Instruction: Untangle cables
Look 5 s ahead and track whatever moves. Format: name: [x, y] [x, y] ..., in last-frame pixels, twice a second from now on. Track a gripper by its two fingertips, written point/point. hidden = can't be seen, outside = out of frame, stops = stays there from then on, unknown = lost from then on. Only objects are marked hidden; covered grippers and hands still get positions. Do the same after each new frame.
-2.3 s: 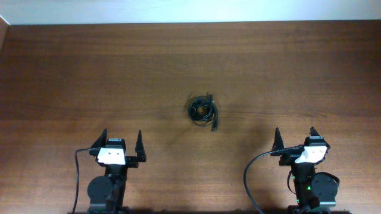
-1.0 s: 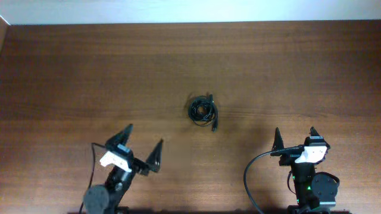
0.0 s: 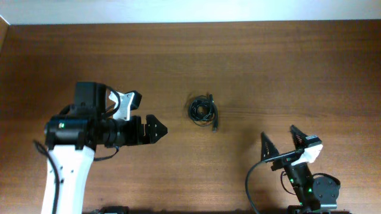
thick black USB cable: [204, 111] [204, 111] [204, 111] [204, 111] [204, 111] [204, 111] [203, 97] [199, 27] [191, 37] [194, 50] [165, 70]
robot's left gripper: [142, 135]/[167, 131] [144, 142]/[168, 134] [139, 138]/[165, 131] [132, 132]/[159, 124] [131, 132]/[158, 124] [131, 132]/[158, 124] [131, 132]/[158, 124] [131, 132]/[158, 124] [131, 132]/[158, 124] [136, 131]/[161, 119] [136, 126]/[156, 112]
robot's right gripper: [262, 134]/[288, 127] [275, 155]/[310, 140] [248, 127]/[270, 123] [214, 106]/[242, 108] [204, 112]/[231, 111] [204, 106]/[221, 107] [198, 94]/[198, 94] outside outside outside [144, 21]/[144, 21]

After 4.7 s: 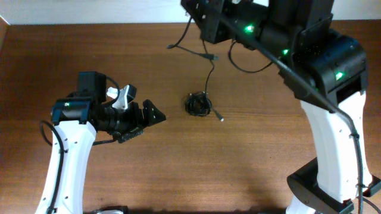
thick black USB cable: [198, 57] [143, 78] [151, 102] [149, 129] [160, 112] [152, 107] [148, 113] [148, 113] [148, 114] [148, 117] [148, 120]
robot's left gripper: [142, 131]/[164, 119] [132, 125]/[151, 108] [106, 116]/[110, 89] [138, 103]/[131, 78] [138, 107]/[135, 78] [142, 106]/[134, 77] [140, 96]/[132, 73] [138, 88]/[136, 82] [140, 93]/[135, 77] [139, 89]/[136, 81] [137, 85]/[137, 85]
robot's right gripper: [183, 3]/[183, 3] [124, 39]/[124, 39] [128, 85]/[128, 85] [134, 113]/[135, 113] [156, 83]/[156, 82] [145, 79]/[145, 79] [136, 89]/[136, 89] [136, 90]/[136, 89] [136, 90]/[136, 90] [134, 94]/[134, 94] [139, 95]/[139, 95]

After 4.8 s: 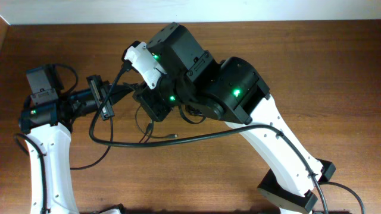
thick black USB cable: [148, 121] [149, 118] [107, 55] [152, 13] [88, 52] [88, 51] [88, 49] [86, 47] [81, 45] stops
robot's left gripper: [138, 85]/[138, 85] [123, 81]/[123, 81] [83, 8]/[83, 8] outside [2, 25]/[19, 12] [93, 60]/[117, 52] [98, 75]/[105, 68] [39, 65]/[59, 48] [101, 73]/[111, 64] [98, 61]/[103, 60] [69, 75]/[82, 65]
robot's right gripper: [135, 98]/[135, 97] [179, 80]/[212, 68] [206, 73]/[238, 68] [206, 75]/[238, 70] [207, 83]/[239, 78] [208, 94]/[239, 89] stops

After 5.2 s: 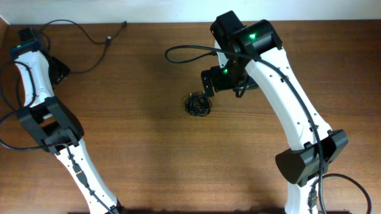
robot's left gripper: [54, 88]/[65, 76] [79, 86]/[88, 74] [70, 61]/[80, 55] [74, 39]/[88, 24] [122, 69]/[156, 66] [123, 147]/[155, 140] [131, 151]/[160, 142] [131, 150]/[160, 141] stops
robot's right gripper: [208, 94]/[238, 88] [206, 91]/[237, 86] [207, 93]/[238, 88] [233, 85]/[269, 83] [256, 124]/[293, 120] [216, 109]/[241, 109] [199, 106]/[214, 107] [204, 110]/[214, 112] [203, 113]/[203, 113] [194, 104]/[209, 106] [197, 106]/[209, 110]

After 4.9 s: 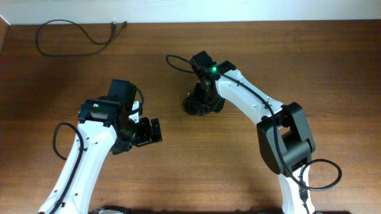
bundle of thin black cables: [196, 104] [205, 106] [203, 108] [202, 110] [201, 111] [200, 111] [192, 109] [203, 92] [225, 71] [227, 80] [219, 93]
robot's left gripper: [131, 148]/[161, 139] [131, 148]/[161, 139] [131, 147]/[161, 138] [132, 146]/[161, 137] [132, 145]/[161, 136] [132, 145]/[161, 136] [132, 145]/[161, 136] [131, 146]/[161, 137] [131, 146]/[161, 137] [131, 146]/[161, 137] [165, 125]/[187, 118]
robot's right gripper: [197, 104]/[209, 108] [212, 108]/[212, 108] [201, 90]/[202, 90] [207, 94]/[208, 94] [188, 121]/[201, 117] [178, 115]/[190, 110] [188, 119]/[188, 119] [199, 58]/[199, 58] [209, 45]/[209, 45] [221, 47]/[221, 47] [207, 56]/[207, 56]

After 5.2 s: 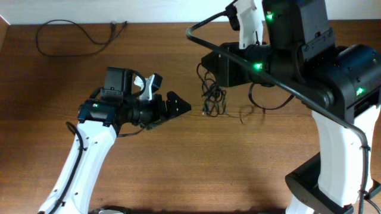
bundle of thin black cables: [215, 97] [204, 100] [202, 99] [204, 97] [207, 103] [208, 107] [208, 104] [252, 100] [209, 101] [205, 111] [202, 107]
robot's left gripper: [171, 117]/[190, 107] [185, 102]/[197, 97] [150, 115]/[162, 108] [177, 111]/[193, 105] [181, 115]/[200, 106] [184, 113]/[203, 104] [180, 115]/[186, 112] [141, 129]/[150, 124] [155, 133]/[180, 119] [168, 121]/[190, 109] [169, 123]/[192, 112]
robot's right gripper: [203, 62]/[203, 62] [197, 70]/[198, 70] [198, 73]/[199, 73] [208, 60]/[208, 60] [207, 58]/[207, 58] [207, 57]/[207, 57] [207, 58]/[207, 58] [250, 43]/[250, 43] [216, 44]/[216, 44] [199, 56]/[200, 56] [198, 48]/[198, 48]

